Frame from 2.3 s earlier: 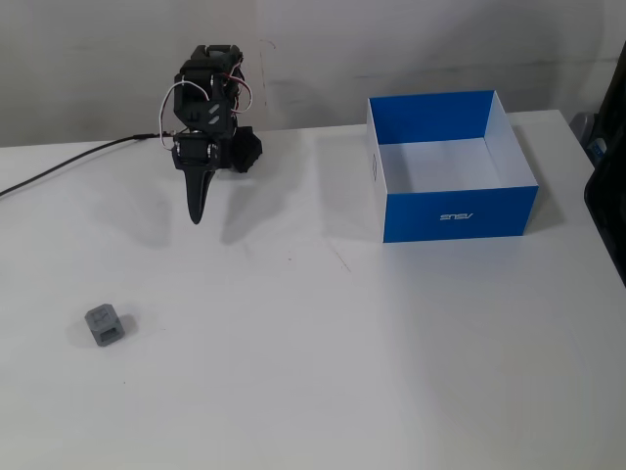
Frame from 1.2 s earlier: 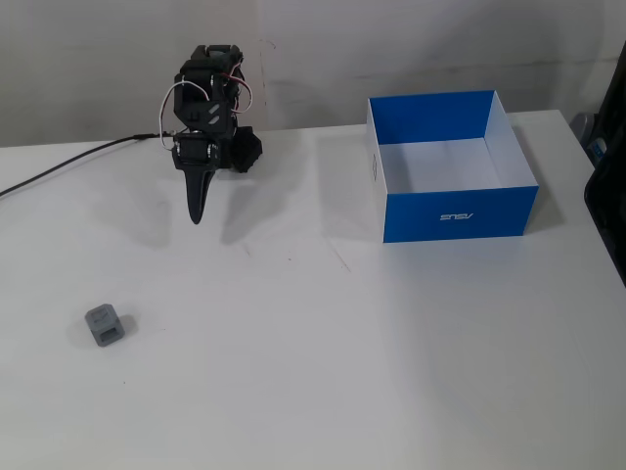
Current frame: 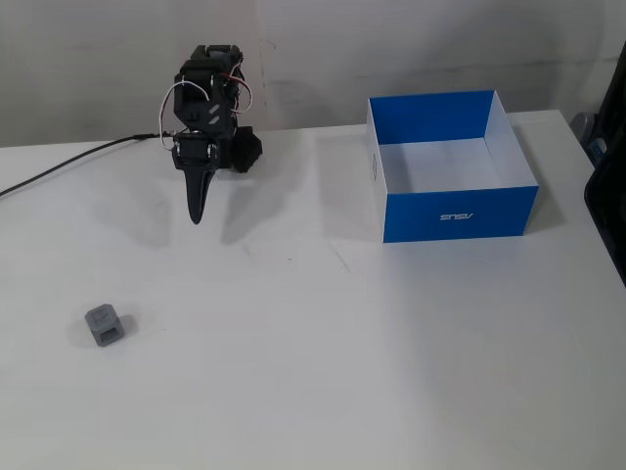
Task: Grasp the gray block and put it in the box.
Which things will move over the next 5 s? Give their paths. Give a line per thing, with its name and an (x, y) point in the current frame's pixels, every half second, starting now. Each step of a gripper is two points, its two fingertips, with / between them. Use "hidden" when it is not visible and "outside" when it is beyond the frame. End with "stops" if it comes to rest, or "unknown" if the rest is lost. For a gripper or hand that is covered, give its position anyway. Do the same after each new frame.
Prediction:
black robot gripper: (196, 223)/(197, 219) (196, 223)/(197, 219) (197, 223)/(198, 219) (186, 225)/(188, 221) (176, 227)/(178, 224) (166, 231)/(169, 228) (147, 261)/(157, 244) (125, 271)/(144, 252) (113, 272)/(141, 256) (98, 277)/(126, 262) (71, 290)/(111, 271)

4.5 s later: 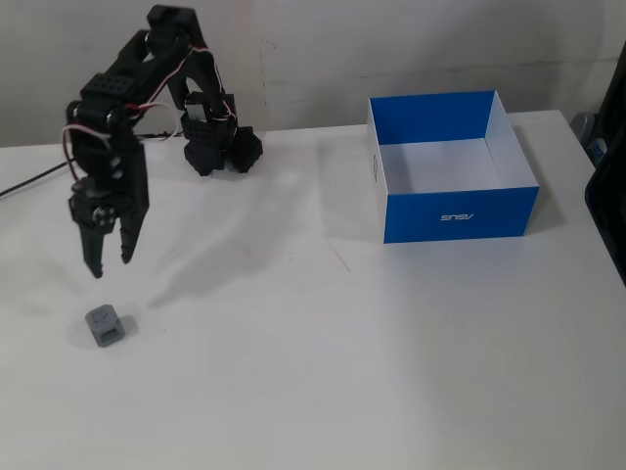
gray block: (105, 325) (105, 325) (105, 325) (105, 325) (105, 325) (105, 325) (107, 326) (125, 319) (131, 310) (151, 274) (188, 230)
black robot gripper: (98, 277)/(126, 262) (71, 290)/(111, 271) (55, 306)/(106, 282) (66, 314)/(115, 287) (77, 321)/(124, 293) (80, 325)/(127, 296) (83, 331)/(129, 300) (104, 326)/(132, 303) (110, 319)/(137, 295) (130, 285)/(152, 261) (170, 242)/(185, 221)

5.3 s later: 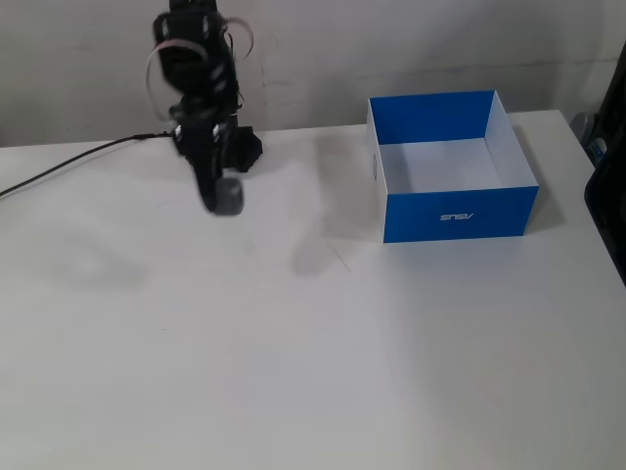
gray block: (226, 197) (285, 154) (330, 136) (375, 119) (414, 110) (426, 135) (438, 161) (445, 176) stops
black robot gripper: (211, 210)/(221, 190) (275, 166)/(277, 148) (320, 149)/(329, 133) (364, 132)/(381, 118) (399, 120)/(421, 108) (395, 127)/(410, 118) (392, 134)/(400, 128) (356, 144)/(360, 140) (271, 159)/(274, 155) (187, 174)/(189, 170) (181, 206)/(183, 202)

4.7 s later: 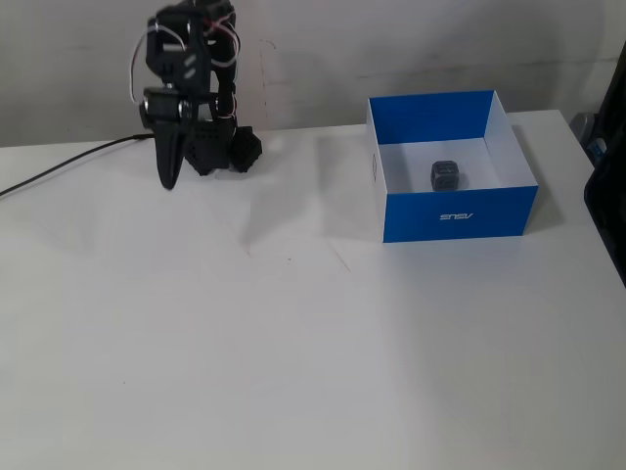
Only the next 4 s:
black robot gripper: (168, 189)/(171, 185) (189, 217)/(191, 213) (222, 218)/(222, 214) stops

